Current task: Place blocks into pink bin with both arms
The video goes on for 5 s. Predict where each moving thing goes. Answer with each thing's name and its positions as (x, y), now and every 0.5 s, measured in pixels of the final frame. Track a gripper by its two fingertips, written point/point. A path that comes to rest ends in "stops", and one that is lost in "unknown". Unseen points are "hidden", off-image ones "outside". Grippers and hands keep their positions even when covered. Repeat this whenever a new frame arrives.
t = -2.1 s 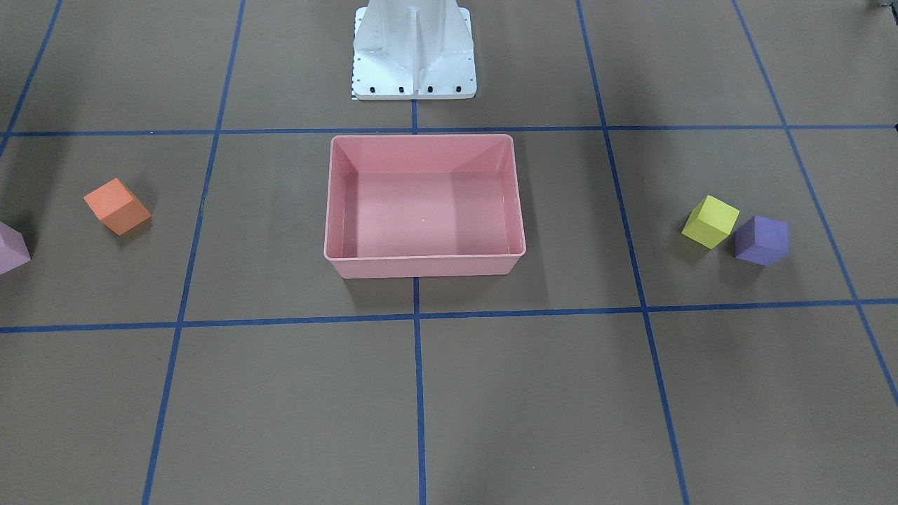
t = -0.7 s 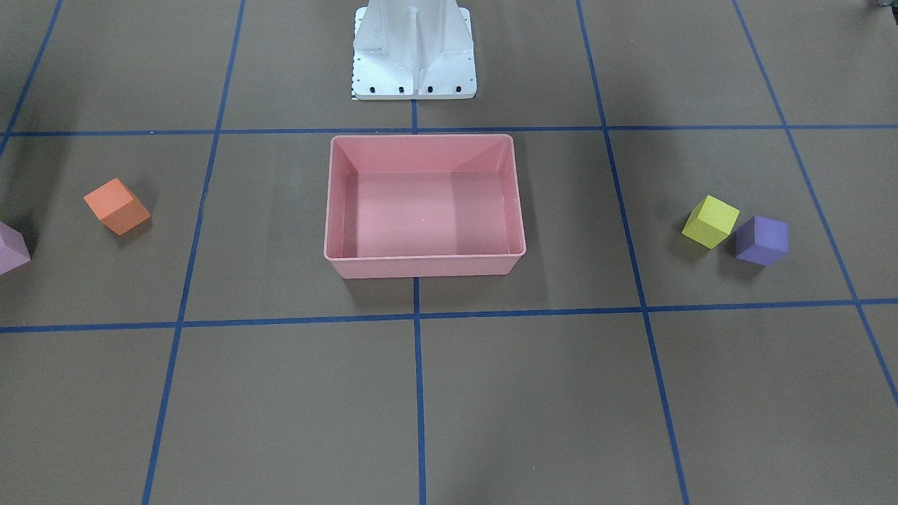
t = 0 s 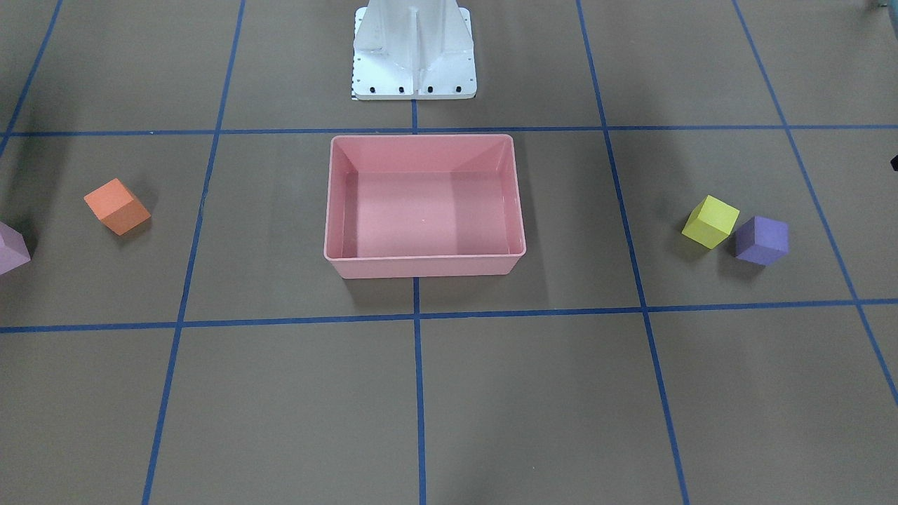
purple block: (762, 241) (762, 241) (762, 241) (762, 241) (762, 241) (766, 245) (771, 249) (712, 242) (577, 210) (465, 177) (462, 176)
robot's left gripper: outside/(896, 169) (872, 222)/(821, 211) (807, 243)/(759, 233) (797, 245)/(749, 236) (783, 246)/(737, 236) (771, 249)/(739, 241) (781, 250)/(750, 242) (752, 252)/(717, 245) (580, 215)/(544, 213) (462, 170)/(427, 169) (497, 159)/(442, 152)

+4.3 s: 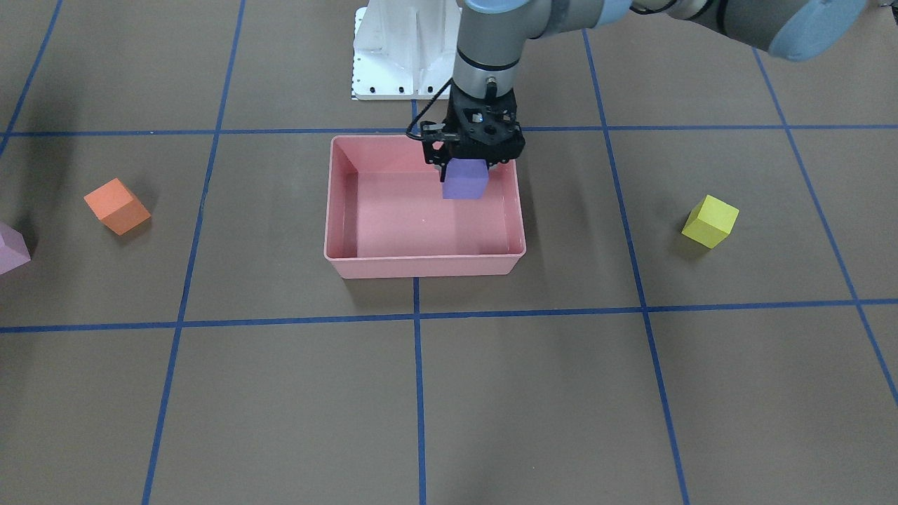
orange block: (116, 206) (116, 206) (116, 206) (116, 206) (119, 206) (143, 210) (167, 213) (226, 207) (313, 193) (373, 191) (382, 212)
robot's left gripper: (481, 178)/(445, 178) (466, 158)/(418, 155) (592, 182)/(535, 172) (636, 192)/(577, 181) (636, 192)/(577, 181) (636, 192)/(577, 182) (670, 198)/(609, 184) (754, 215)/(694, 195) (765, 229)/(713, 206) stops
robot's right gripper: outside outside (36, 182)/outside (108, 190)/(57, 214) (138, 195)/(89, 217) (139, 202)/(98, 219) (172, 212)/(137, 226) (249, 197)/(209, 204) (351, 165)/(311, 164) (397, 164)/(344, 160) (383, 160)/(324, 159)

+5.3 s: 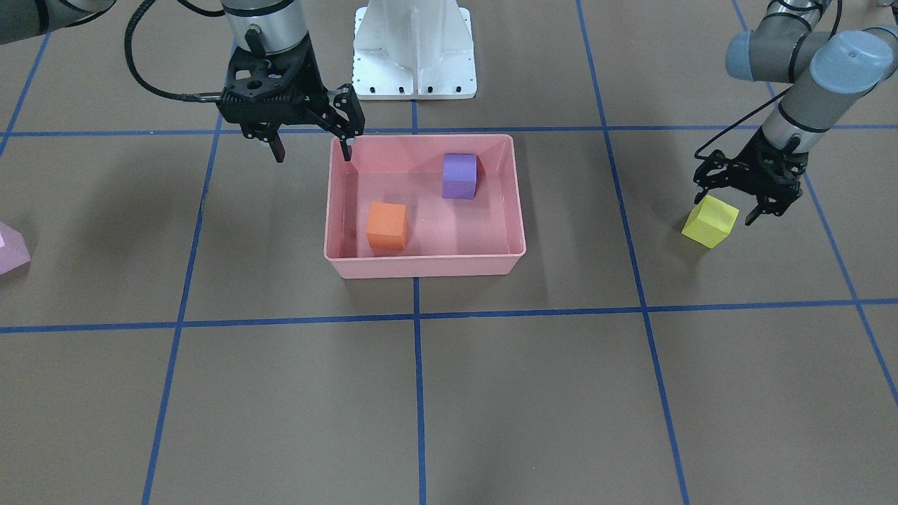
yellow block: (710, 222) (710, 222) (711, 219) (713, 217) (708, 213) (632, 200) (556, 187) (513, 201) (494, 237) stops
robot's left gripper: (745, 222)/(698, 202) (735, 224)/(689, 205) (734, 228)/(688, 210) (729, 240)/(686, 224) (722, 227)/(691, 215) (692, 207)/(655, 195) (583, 187)/(544, 179) (511, 194)/(468, 188) (565, 180)/(506, 167) (577, 175)/(518, 162) (578, 174)/(519, 161)
robot's right gripper: (346, 159)/(285, 161) (324, 160)/(261, 164) (322, 161)/(259, 165) (307, 164)/(243, 170) (245, 177)/(175, 186) (123, 196)/(48, 213) (17, 196)/outside outside outside outside (3, 229)/outside

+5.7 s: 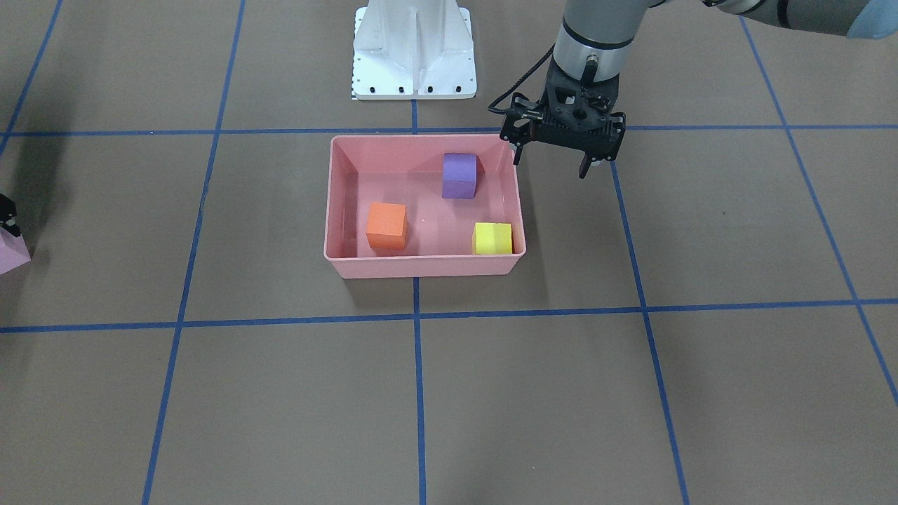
light pink block: (4, 248) (51, 238) (98, 228) (145, 218) (274, 189) (385, 172) (422, 196) (448, 213) stops
robot's left gripper: (579, 175)/(520, 162) (590, 174)/(531, 160) (695, 189)/(632, 174) (836, 197)/(767, 178) outside/(864, 172) outside/(873, 174) outside/(872, 174) outside/(872, 173) outside/(891, 159) outside outside
robot's right gripper: (18, 235)/outside (23, 245)/outside (61, 260)/(22, 272) (162, 217)/(120, 224) (321, 179)/(281, 180) (421, 167)/(384, 164) (455, 163)/(403, 160) (439, 172)/(381, 172) (318, 214)/(253, 220) (135, 241)/(60, 259) outside

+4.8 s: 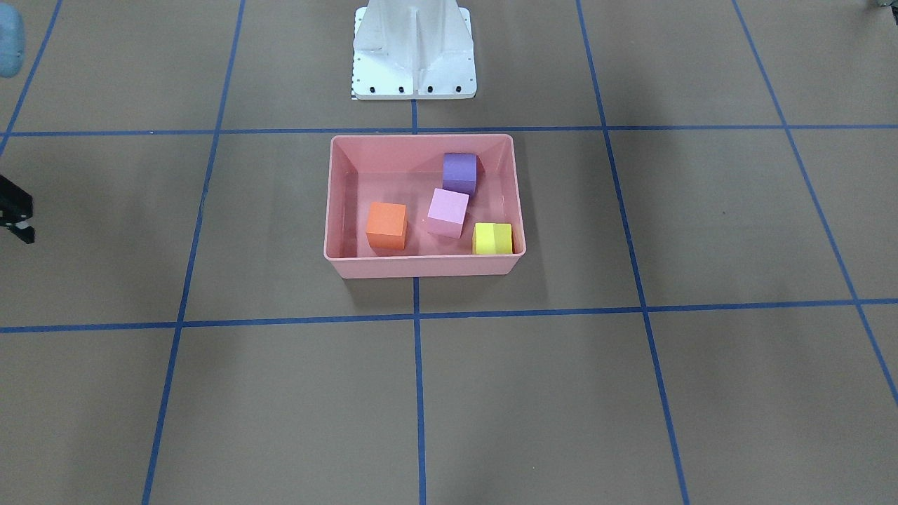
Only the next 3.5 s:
robot's right gripper: (33, 240)/outside outside outside outside stops

